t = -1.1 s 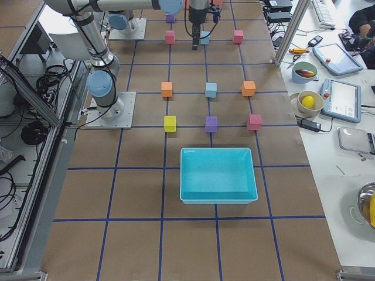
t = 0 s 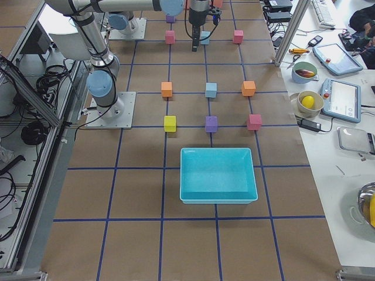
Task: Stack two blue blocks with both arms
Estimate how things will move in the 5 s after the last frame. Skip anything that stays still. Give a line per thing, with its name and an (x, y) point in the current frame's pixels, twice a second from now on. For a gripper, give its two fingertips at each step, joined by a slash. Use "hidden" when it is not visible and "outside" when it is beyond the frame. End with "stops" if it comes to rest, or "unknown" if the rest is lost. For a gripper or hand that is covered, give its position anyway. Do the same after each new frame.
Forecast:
light blue block: (211, 90) (211, 90) (211, 90) (211, 90) (211, 90) (212, 86) (212, 81) (211, 74) (208, 66) (207, 61) (206, 61)
left gripper: (194, 52)/(194, 48) (206, 66)/(206, 62) (215, 79)/(214, 74) (215, 87)/(214, 81) (215, 95)/(214, 88) (215, 90)/(214, 84) (215, 85)/(214, 79) (212, 77)/(212, 71) (209, 69)/(209, 63) (207, 65)/(207, 59) (207, 65)/(207, 59)
right gripper: outside outside (204, 30)/(204, 25) (204, 35)/(204, 30) (204, 40)/(204, 35) (205, 38)/(205, 32) (206, 36)/(206, 30) (206, 33)/(206, 28) (207, 30)/(207, 25) (209, 28)/(209, 24) (212, 28)/(212, 23)

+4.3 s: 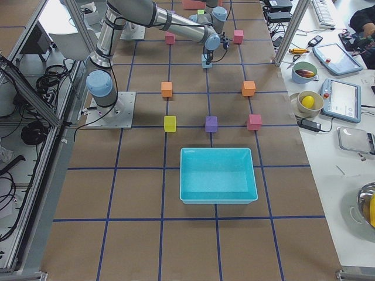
left gripper: (207, 64)/(207, 59) (207, 65)/(207, 59) (207, 65)/(207, 59) (210, 64)/(209, 57) (213, 63)/(213, 57) (209, 61)/(209, 55) (199, 58)/(199, 53) (196, 57)/(196, 52) (193, 56)/(193, 52) stops
right gripper: (208, 29)/(208, 24) (211, 28)/(211, 23) (214, 27)/(214, 22) (216, 29)/(216, 24) (215, 35)/(215, 30) (212, 44)/(212, 39) (208, 50)/(208, 45) (207, 53)/(207, 47) (207, 56)/(207, 50) (207, 57)/(207, 50) (209, 52)/(209, 45)

